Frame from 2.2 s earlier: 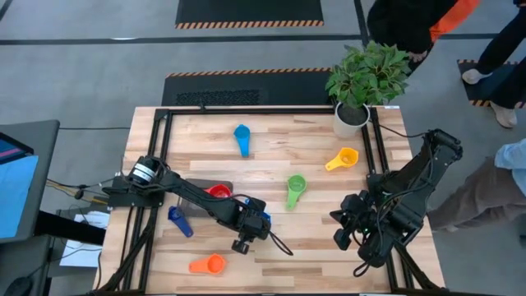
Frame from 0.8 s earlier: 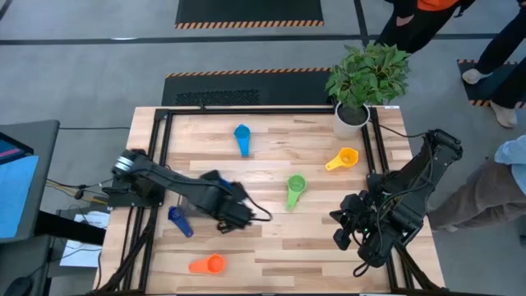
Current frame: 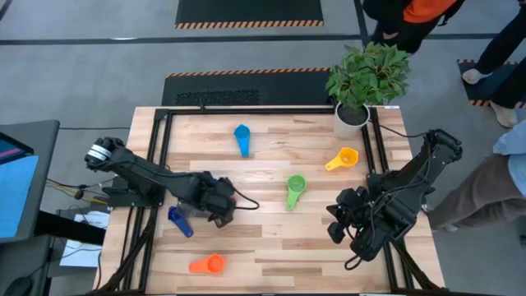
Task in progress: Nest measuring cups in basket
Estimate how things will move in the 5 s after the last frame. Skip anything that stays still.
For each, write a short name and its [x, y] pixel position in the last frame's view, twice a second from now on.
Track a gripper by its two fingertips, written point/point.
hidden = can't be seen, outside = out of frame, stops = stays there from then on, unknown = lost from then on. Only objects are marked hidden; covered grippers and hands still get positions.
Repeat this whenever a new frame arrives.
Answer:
robot's left gripper: [223, 200]/[223, 200] [226, 203]/[226, 203] [225, 200]/[225, 202] [223, 200]/[224, 203] [214, 206]/[217, 212] [214, 183]/[216, 190] [211, 162]/[213, 169] [195, 137]/[198, 144] stops
robot's right gripper: [326, 209]/[327, 207] [326, 208]/[327, 207] [326, 208]/[327, 207] [326, 209]/[327, 207] [326, 207]/[326, 206] [337, 167]/[337, 167] [347, 161]/[349, 160] [344, 160]/[345, 159] [344, 164]/[350, 159] [346, 172]/[353, 165] [346, 171]/[353, 164]

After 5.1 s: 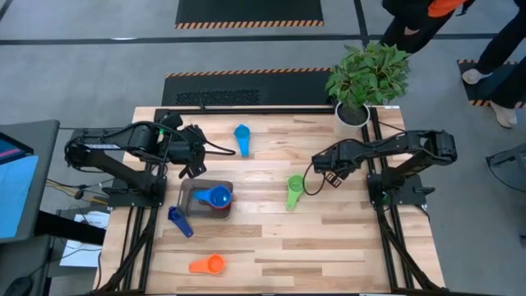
yellow measuring cup: hidden hidden [342, 161] [341, 167] hidden [260, 181] [226, 190] [213, 194] stops
robot's left gripper: [197, 139]/[200, 146] [197, 140]/[200, 146] [197, 140]/[200, 147] [195, 141]/[199, 148] [195, 143]/[198, 150] [194, 145]/[197, 152] [178, 150]/[180, 157] [171, 158]/[173, 165] stops
robot's right gripper: [345, 169]/[352, 162] [345, 168]/[351, 160] [344, 168]/[347, 164] [335, 171]/[336, 171] [305, 176]/[305, 176] [263, 194]/[264, 193] [214, 191]/[214, 191] [207, 205]/[207, 205] [215, 201]/[215, 201] stops

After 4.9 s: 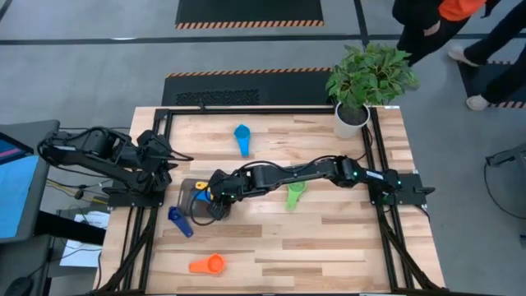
robot's left gripper: [175, 159]/[177, 165] [175, 159]/[177, 166] [175, 159]/[177, 166] [175, 159]/[177, 165] [175, 158]/[178, 165] [177, 159]/[180, 165] [181, 161]/[183, 167] [184, 162]/[187, 168] stops
robot's right gripper: [213, 201]/[215, 198] [209, 201]/[213, 195] [210, 193]/[213, 190] [236, 173]/[237, 173] [273, 173]/[273, 172] [273, 189]/[274, 188] [294, 184]/[294, 183] [313, 185]/[314, 183] [306, 189]/[308, 183] [306, 195]/[304, 183] [302, 195]/[300, 188]

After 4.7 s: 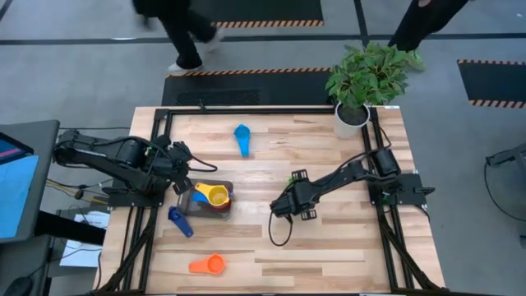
green measuring cup: [294, 191] hidden hidden [227, 187] [212, 185] stops
robot's left gripper: [186, 161]/[189, 167] [188, 162]/[191, 168] [189, 161]/[192, 168] [193, 161]/[196, 168] [191, 169]/[193, 178] [197, 174]/[199, 186] [203, 180]/[204, 193] [205, 179]/[206, 190] [206, 182]/[207, 189] [205, 182]/[205, 189] [202, 182]/[203, 189]
robot's right gripper: [306, 196]/[304, 185] [294, 191]/[294, 190] [256, 179]/[256, 178] [227, 192]/[228, 191] [210, 194]/[210, 194] [213, 195]/[213, 194] [211, 194]/[212, 194] [210, 196]/[210, 195] stops

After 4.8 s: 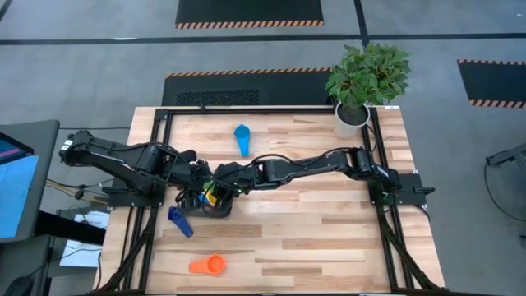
robot's left gripper: [203, 182]/[204, 189] [200, 181]/[201, 188] [200, 183]/[201, 190] [199, 184]/[200, 191] [199, 185]/[200, 192] [197, 188]/[197, 195] [194, 187]/[193, 195] [198, 191]/[197, 198] stops
robot's right gripper: [211, 198]/[212, 195] [213, 196]/[214, 192] [212, 200]/[214, 196] [210, 200]/[214, 190] [228, 190]/[231, 182] [273, 186]/[277, 178] [301, 181]/[305, 175] [327, 180]/[332, 176] [327, 184]/[333, 180] stops

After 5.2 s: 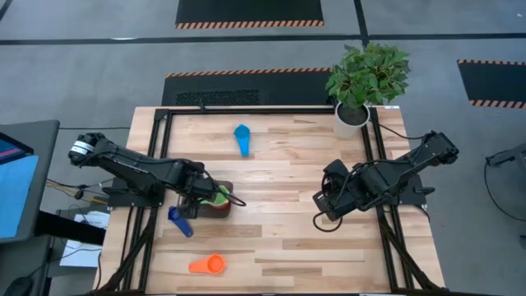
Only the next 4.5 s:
robot's left gripper: [200, 189]/[198, 201] [199, 204]/[198, 213] [203, 212]/[203, 213] [196, 199]/[196, 199] [192, 204]/[192, 204] [201, 203]/[201, 203] [198, 206]/[198, 206] [184, 197]/[184, 197] [173, 196]/[173, 196] [180, 200]/[180, 200]

